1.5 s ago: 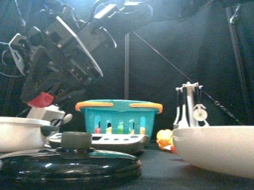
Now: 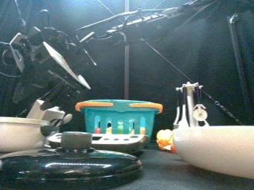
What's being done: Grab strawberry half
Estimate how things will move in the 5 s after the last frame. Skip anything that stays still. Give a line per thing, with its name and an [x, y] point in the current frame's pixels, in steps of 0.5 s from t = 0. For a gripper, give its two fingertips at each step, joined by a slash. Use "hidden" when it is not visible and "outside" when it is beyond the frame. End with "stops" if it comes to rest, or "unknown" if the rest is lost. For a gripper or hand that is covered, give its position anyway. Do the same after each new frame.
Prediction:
left gripper: [60, 71]/[60, 81] [63, 61]/[67, 73] [65, 73]/[67, 85] [77, 84]/[75, 88] [89, 89]/[87, 94] [99, 104]/[96, 109] [103, 124]/[99, 127] [107, 128]/[101, 132] [116, 130]/[107, 135] [119, 136]/[115, 137] [119, 136]/[114, 137]
right gripper: [15, 101]/[42, 109] [68, 88]/[84, 94] [103, 96]/[107, 98] [116, 102]/[119, 103] [118, 106]/[120, 107] [117, 108]/[119, 109] [121, 107]/[123, 108] [133, 100]/[135, 102] [149, 92]/[151, 94] [156, 91]/[158, 93] [157, 94]/[160, 95]

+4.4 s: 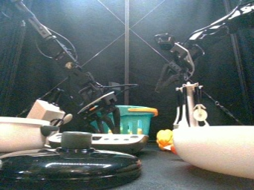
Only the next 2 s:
left gripper: [119, 136]/[115, 137] [119, 136]/[115, 137] [117, 137]/[112, 137] [114, 137]/[109, 137] [112, 137]/[107, 137]
right gripper: [156, 91]/[158, 92] [157, 94]/[160, 95] [158, 94]/[160, 96] stops

